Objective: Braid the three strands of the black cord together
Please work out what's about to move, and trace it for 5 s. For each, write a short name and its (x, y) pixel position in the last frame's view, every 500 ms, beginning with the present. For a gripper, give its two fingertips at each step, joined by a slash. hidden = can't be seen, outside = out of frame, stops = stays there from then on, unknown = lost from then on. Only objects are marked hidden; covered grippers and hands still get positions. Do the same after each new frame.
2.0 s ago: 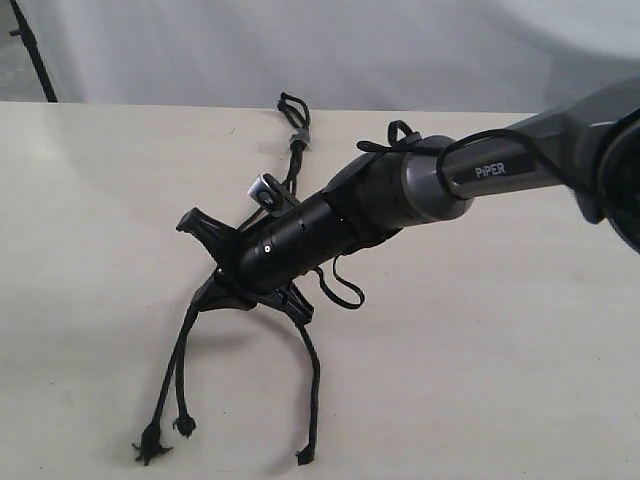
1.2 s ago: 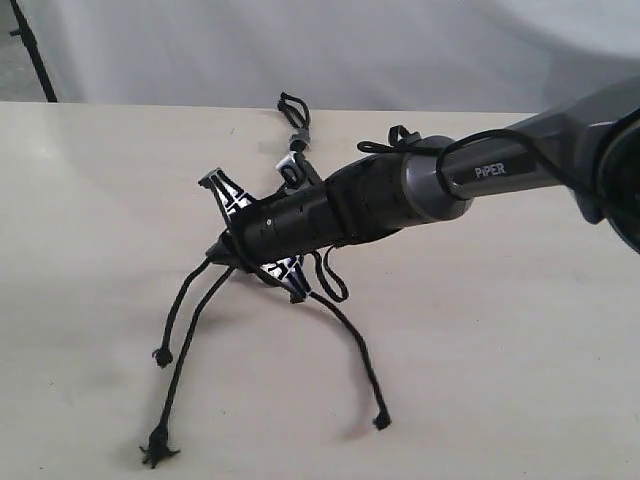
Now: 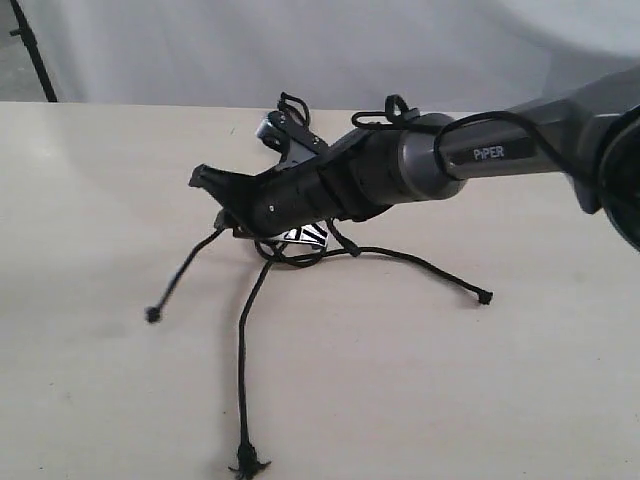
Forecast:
black three-strand cord: (285, 255) (284, 254) (284, 254) (284, 254) (284, 254) (284, 254) (284, 254) (270, 258) (253, 262) (236, 267) (232, 268)
robot's left gripper: outside outside outside outside outside (115, 237)/(143, 240) (187, 234)/(210, 243) (192, 271)/(194, 272) (230, 367)/(232, 369) (169, 438)/(171, 439) (161, 435)/(163, 436)
robot's right gripper: (193, 233)/(216, 242) (161, 271)/(220, 247) (222, 144)/(280, 102) (277, 80)/(280, 78) (392, 106)/(392, 106) (407, 169)/(407, 169) (407, 169)/(407, 169) (406, 171)/(406, 171) (404, 176)/(404, 176) (404, 176)/(404, 176) (405, 189)/(405, 189)

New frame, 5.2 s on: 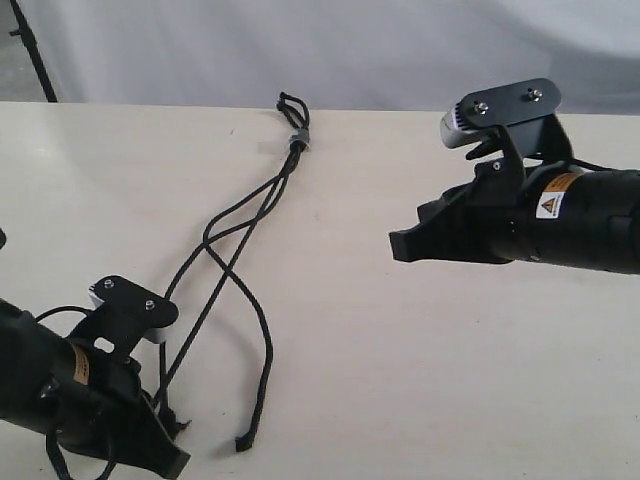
black three-strand cord: (232, 268) (232, 268) (232, 268) (242, 270) (258, 274) (263, 275) (264, 275) (266, 275) (264, 273) (274, 275) (273, 275)
robot's left gripper: (160, 435)/(162, 436) (160, 435)/(162, 436) (161, 437)/(164, 439) (161, 438)/(163, 439) (162, 438)/(164, 439) (161, 438)/(164, 440) (144, 455)/(158, 466) (139, 470)/(152, 478) (151, 444)/(153, 446) (149, 346)/(151, 348) (129, 338)/(130, 340)
robot's right gripper: (409, 217)/(409, 217) (346, 267)/(347, 266) (221, 353)/(266, 314) (282, 346)/(283, 345) (325, 369)/(326, 368) (375, 363)/(376, 362) (368, 358)/(372, 354) (336, 313)/(375, 282) (321, 294)/(362, 265) (280, 324)/(320, 293) (276, 339)/(314, 308)

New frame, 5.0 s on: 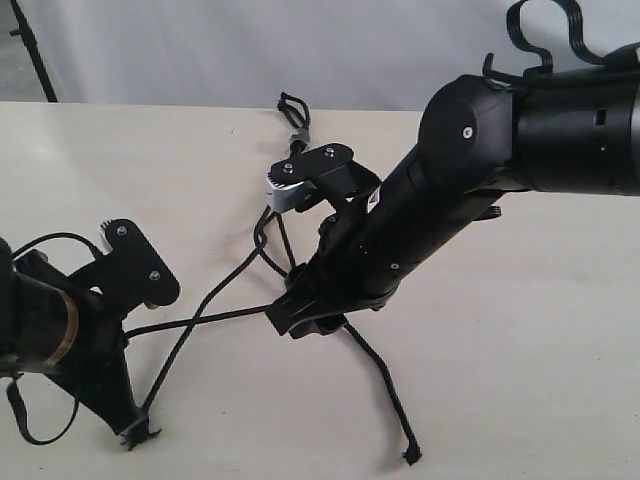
black three-strand cord: (273, 275) (280, 279) (296, 284) (299, 283) (299, 282) (296, 282) (295, 280) (296, 272) (295, 273) (294, 274) (293, 282)
robot's left gripper: (129, 338)/(130, 340) (189, 360)/(191, 363) (250, 418)/(251, 421) (195, 363)/(196, 365) (191, 364)/(193, 366) (180, 364)/(182, 366) (184, 343)/(185, 346) (198, 275)/(199, 277) (211, 283)/(212, 285) (198, 286)/(200, 288) (174, 343)/(175, 344)
robot's right gripper: (276, 339)/(314, 308) (276, 340)/(314, 307) (311, 313)/(346, 277) (269, 381)/(308, 342) (217, 445)/(262, 404) (217, 450)/(261, 409) (205, 422)/(249, 377) (227, 430)/(268, 386) (216, 472)/(257, 426) (243, 468)/(244, 466) outside

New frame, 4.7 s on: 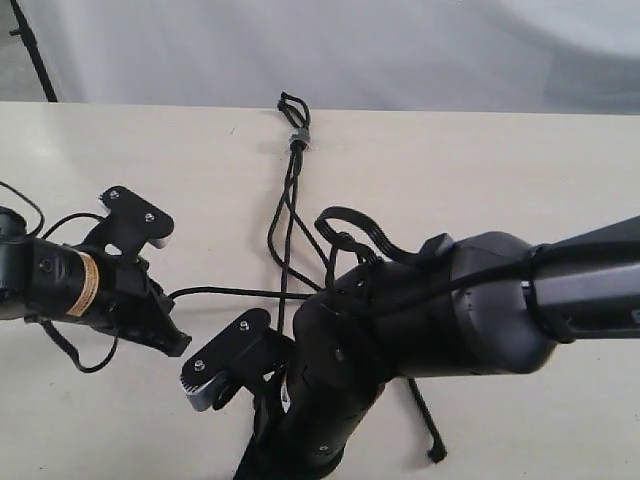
black three-strand cord: (294, 275) (293, 285) (294, 293) (294, 293) (294, 293) (294, 293) (298, 295) (299, 296) (297, 294) stops
robot's left gripper: (181, 297)/(182, 298) (174, 373)/(175, 374) (179, 401)/(181, 402) (180, 401)/(182, 402) (180, 401)/(182, 402) (181, 402)/(183, 402) (183, 415)/(184, 416) (193, 425)/(195, 426) (177, 401)/(179, 403) (166, 400)/(168, 402) (165, 400)/(167, 402)
robot's right gripper: outside outside outside (258, 465)/(293, 396) (321, 347)/(361, 311) (320, 371)/(352, 334) (350, 357)/(352, 354) (361, 374)/(363, 371) (357, 373)/(359, 370) (338, 386)/(375, 344) (236, 442)/(286, 384)

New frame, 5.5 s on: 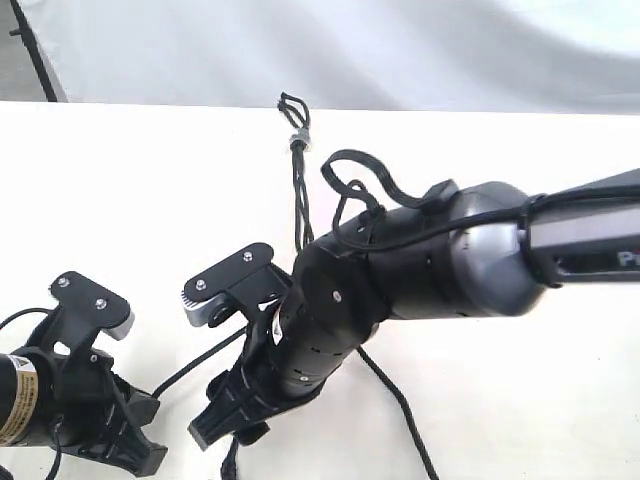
robot's left gripper: (165, 400)/(167, 402) (165, 400)/(167, 402) (165, 400)/(167, 402) (165, 400)/(167, 402) (165, 400)/(167, 402) (165, 400)/(167, 402) (165, 400)/(167, 402) (165, 400)/(167, 402) (161, 396)/(175, 407) (229, 370)/(267, 453) (222, 436)/outside
robot's right gripper: (219, 441)/(272, 389) (221, 439)/(266, 395) (276, 413)/(276, 413) (203, 428)/(246, 388) (258, 414)/(268, 404) (349, 293)/(350, 291) (356, 336)/(357, 335) (323, 374)/(324, 373) (343, 360)/(344, 358) stops

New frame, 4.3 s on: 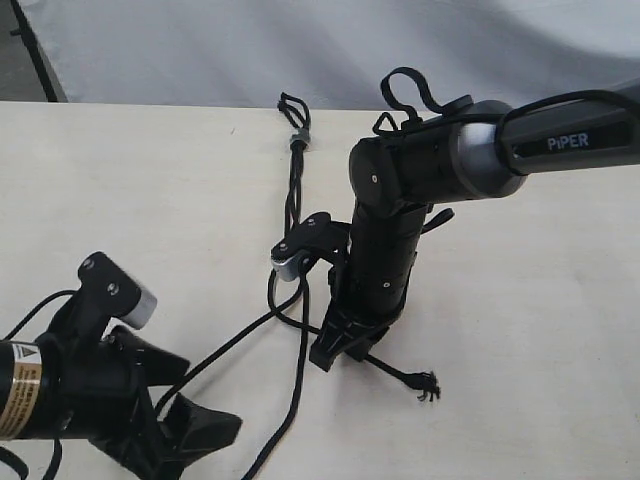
robot's left gripper: (194, 369)/(242, 425) (223, 413)/outside (237, 431)/outside (264, 471)/(264, 476) (199, 331)/(200, 334) (175, 361)/(175, 364) outside (244, 428)/(244, 431) (211, 439)/(212, 442) (215, 447)/(215, 449) (215, 448)/(216, 450)
robot's right gripper: (343, 359)/(344, 357) (343, 356)/(344, 355) (343, 356)/(344, 354) (342, 355)/(343, 354) (342, 355)/(343, 354) (342, 355)/(343, 354) (342, 355)/(343, 354) (342, 355)/(343, 354) (342, 355)/(343, 353) (333, 362)/(342, 347) (305, 317)/(335, 276)

